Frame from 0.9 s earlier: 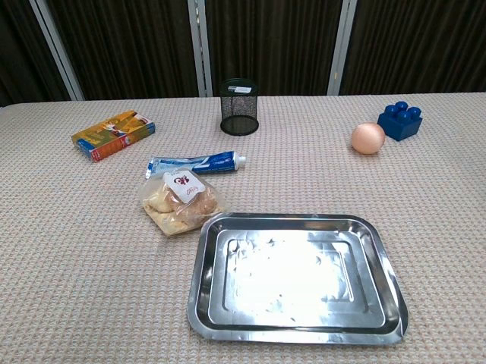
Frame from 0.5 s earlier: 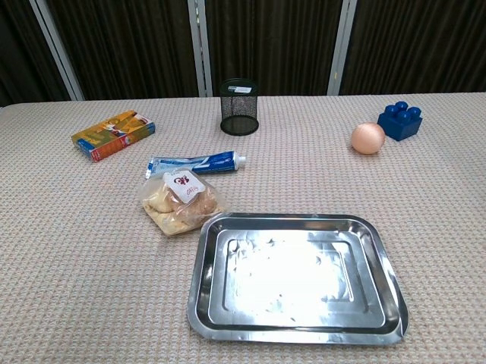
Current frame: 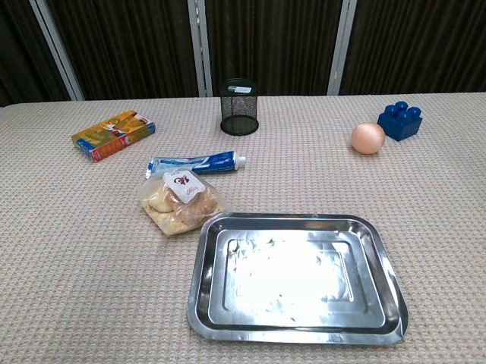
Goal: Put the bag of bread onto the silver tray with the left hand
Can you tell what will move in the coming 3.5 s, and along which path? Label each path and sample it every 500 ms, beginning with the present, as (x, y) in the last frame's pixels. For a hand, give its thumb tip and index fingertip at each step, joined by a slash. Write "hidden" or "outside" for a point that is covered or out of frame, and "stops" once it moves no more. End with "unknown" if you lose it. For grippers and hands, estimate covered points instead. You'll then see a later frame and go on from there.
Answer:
clear bag of bread: (182, 202) (182, 202) (183, 202) (192, 198) (227, 184) (303, 221) (313, 284) (313, 284)
silver tray: (296, 278) (296, 278) (296, 278) (299, 280) (308, 286) stops
robot hand with orange fingertips: outside (12, 209)/(68, 119) (132, 221)/(187, 154) (174, 222)/(218, 175) (219, 199)/(253, 159) (278, 226)/(331, 171) (236, 223)/(298, 134) (84, 155)/(125, 74)

